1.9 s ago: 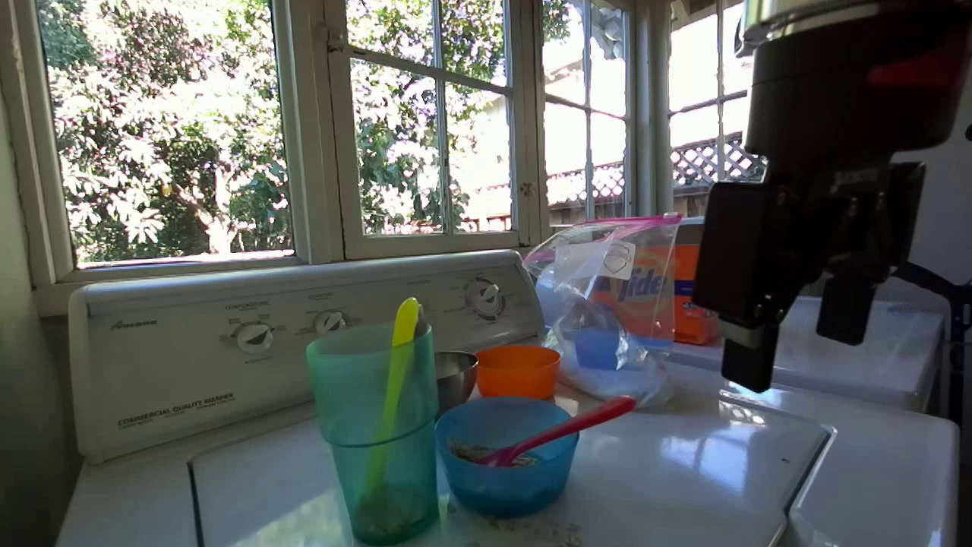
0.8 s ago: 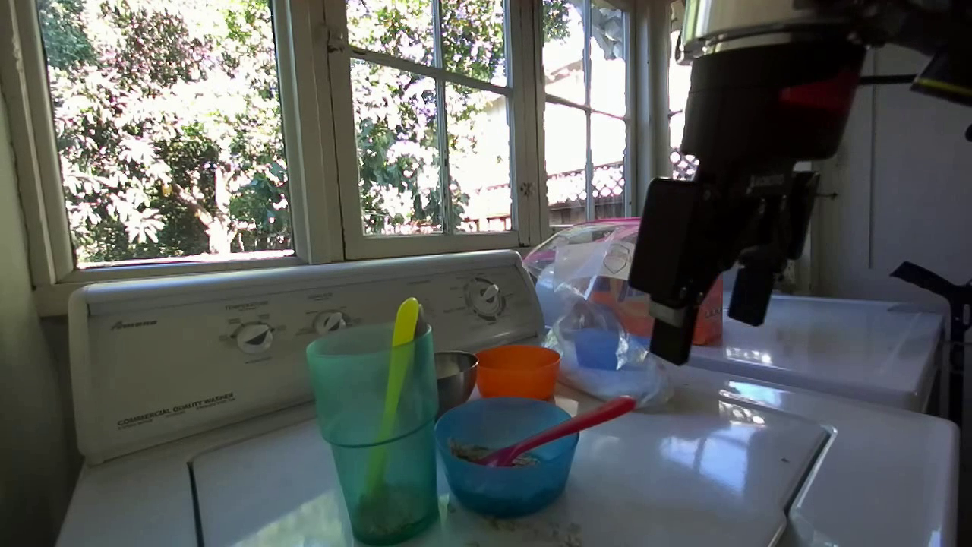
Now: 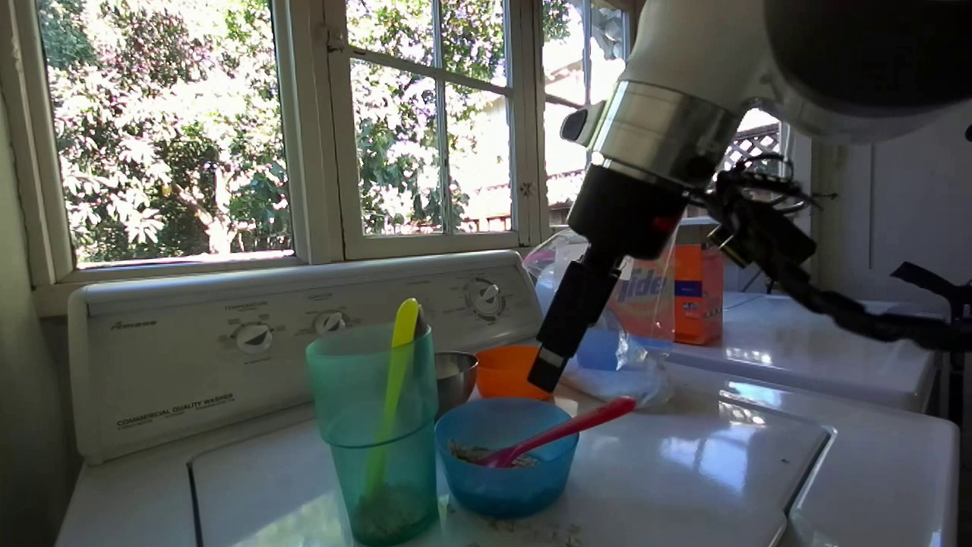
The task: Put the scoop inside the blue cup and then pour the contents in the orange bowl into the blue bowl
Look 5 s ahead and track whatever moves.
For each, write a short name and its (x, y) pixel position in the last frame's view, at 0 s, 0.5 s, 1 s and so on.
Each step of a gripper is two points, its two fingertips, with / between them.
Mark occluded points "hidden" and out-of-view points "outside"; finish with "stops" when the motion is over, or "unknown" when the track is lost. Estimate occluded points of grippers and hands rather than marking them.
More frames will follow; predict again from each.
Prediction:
pink plastic spoon: (553, 433) (553, 433) (553, 433) (553, 433) (553, 433) (553, 433) (546, 434) (544, 423) (556, 397) (536, 355) (528, 348)
gripper: (566, 343)/(542, 384) (469, 350)/(453, 393) (502, 310)/(508, 334) (548, 350)/(593, 379) (573, 365)/(634, 398) (584, 385)/(642, 428) (587, 409)/(612, 432) (586, 409)/(600, 423) (608, 365)/(625, 376) (598, 311)/(616, 321) (575, 313)/(593, 326)

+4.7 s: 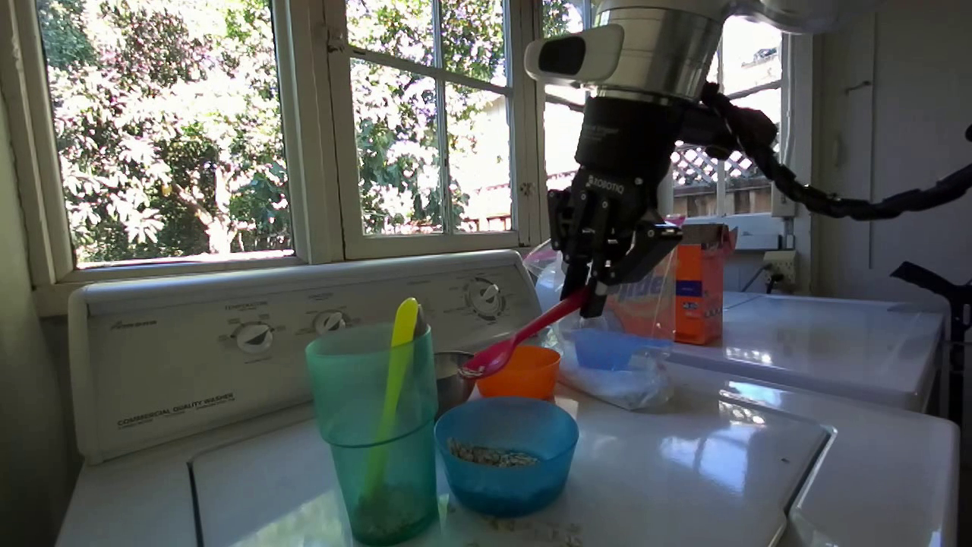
pink plastic spoon: (524, 334) (534, 353) (537, 360) (528, 358) (519, 357) (515, 338) (472, 255) (407, 214) (362, 226) (374, 269) (378, 348)
gripper: (572, 303)/(589, 315) (583, 321)/(602, 333) (584, 323)/(604, 335) (593, 299)/(616, 308) (536, 293)/(561, 303) (530, 287)/(554, 298) (512, 200)/(530, 215) (448, 159)/(465, 178) (397, 167)/(420, 185) (394, 195)/(420, 207) (382, 276)/(411, 283)

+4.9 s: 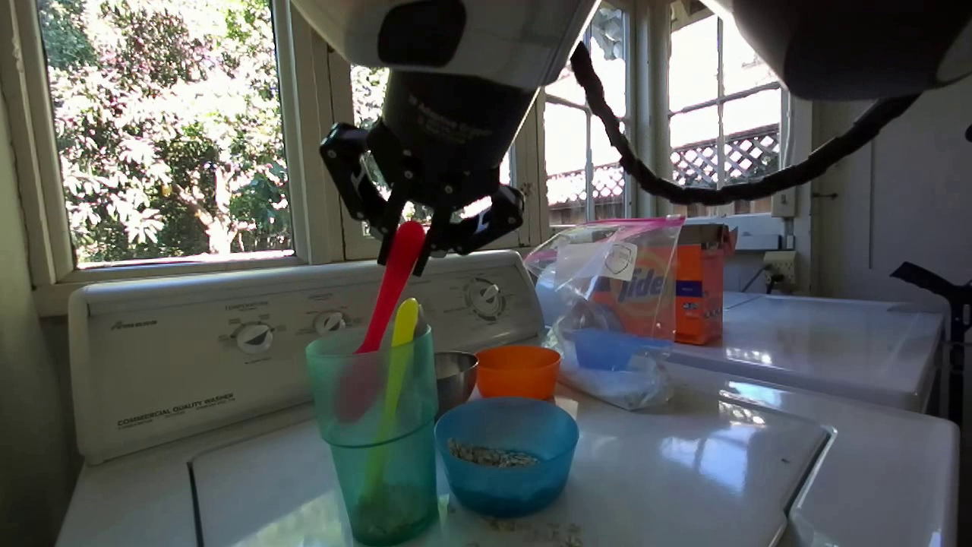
pink plastic spoon: (378, 328) (378, 402) (373, 407) stops
orange bowl: (516, 375) (516, 375) (516, 375) (516, 375) (516, 375) (516, 375) (516, 375) (516, 375) (506, 359) (530, 309) (594, 295)
gripper: (384, 254)/(412, 263) (373, 300)/(422, 309) (391, 186)/(480, 224) (487, 262)/(556, 298) (522, 330)/(569, 375) (518, 336)/(540, 384) (501, 353)/(511, 398) (503, 383)/(508, 405) (512, 376)/(513, 378) (550, 318)/(552, 319) (651, 293)/(656, 294)

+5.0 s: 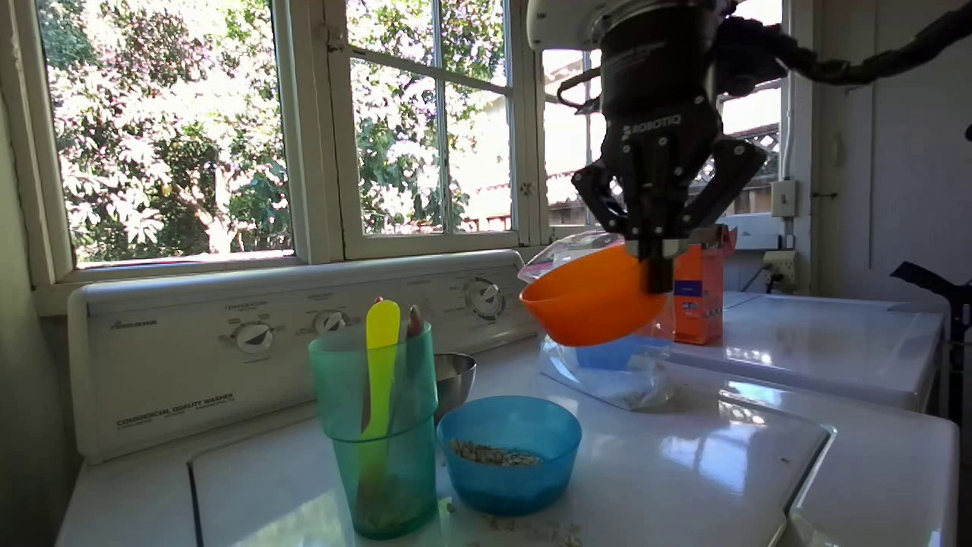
orange bowl: (594, 295) (623, 303) (629, 307) (614, 307) (583, 312) (554, 308) (546, 298) (534, 306) (526, 313) stops
gripper: (651, 293)/(656, 294) (692, 298)/(697, 298) (701, 296)/(707, 295) (684, 297)/(689, 297) (639, 304)/(643, 303) (602, 288)/(606, 287) (604, 262)/(608, 260) (587, 269)/(590, 267) (560, 281)/(563, 279) (562, 281)/(566, 280) (570, 302)/(573, 300)

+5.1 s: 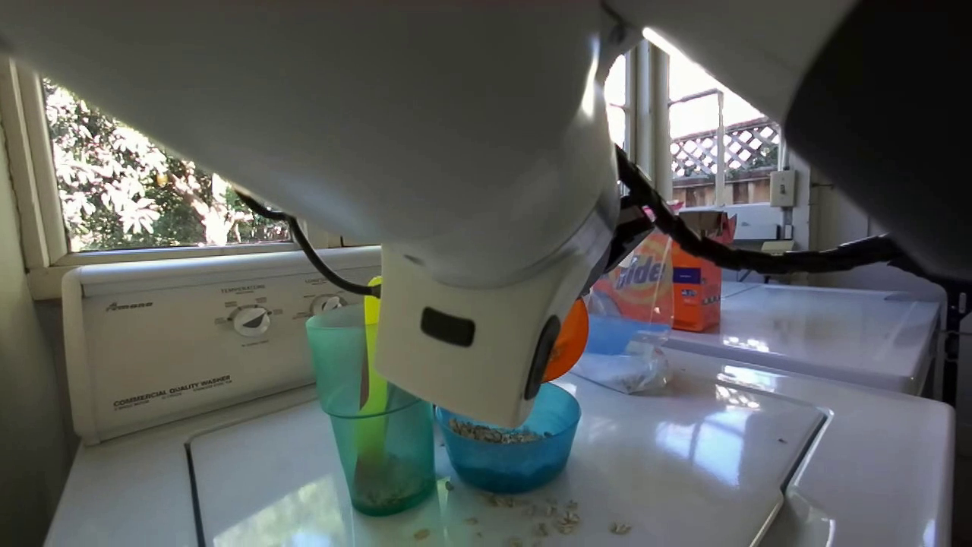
pink plastic spoon: (369, 386) (376, 400) (374, 407) stops
orange bowl: (522, 319) (532, 341) (520, 336) (544, 336) (539, 335) (527, 337) (517, 343) (525, 339) (534, 312) (534, 291) (516, 289)
gripper: (570, 304)/(573, 302) (577, 312)/(580, 310) (561, 299)/(565, 297) (588, 298)/(592, 297) (586, 297)/(589, 295) (565, 303)/(568, 302) (555, 303)/(558, 302) (574, 312)/(577, 310) (573, 277)/(576, 274) (567, 232)/(569, 229) (537, 227)/(539, 224)

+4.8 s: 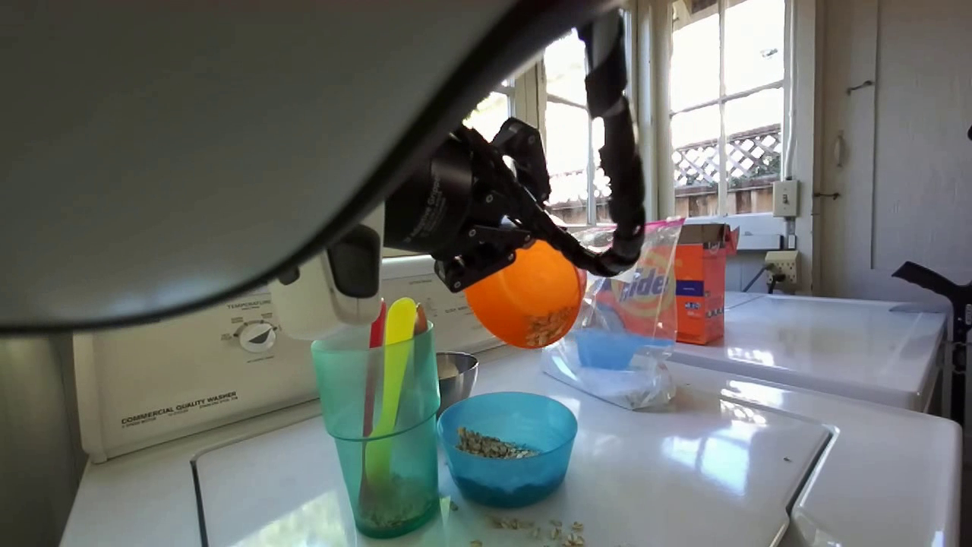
orange bowl: (522, 289) (506, 290) (496, 284) (495, 280) (493, 281) (491, 282) (494, 277) (502, 284) (512, 297) (522, 307) (535, 287)
gripper: (549, 229)/(551, 226) (523, 226)/(524, 222) (517, 216)/(518, 213) (507, 215)/(508, 212) (501, 211)/(502, 208) (494, 211)/(494, 207) (500, 206)/(501, 203) (507, 203)/(507, 200) (512, 208)/(513, 204) (543, 249)/(544, 246) (563, 239)/(565, 237)

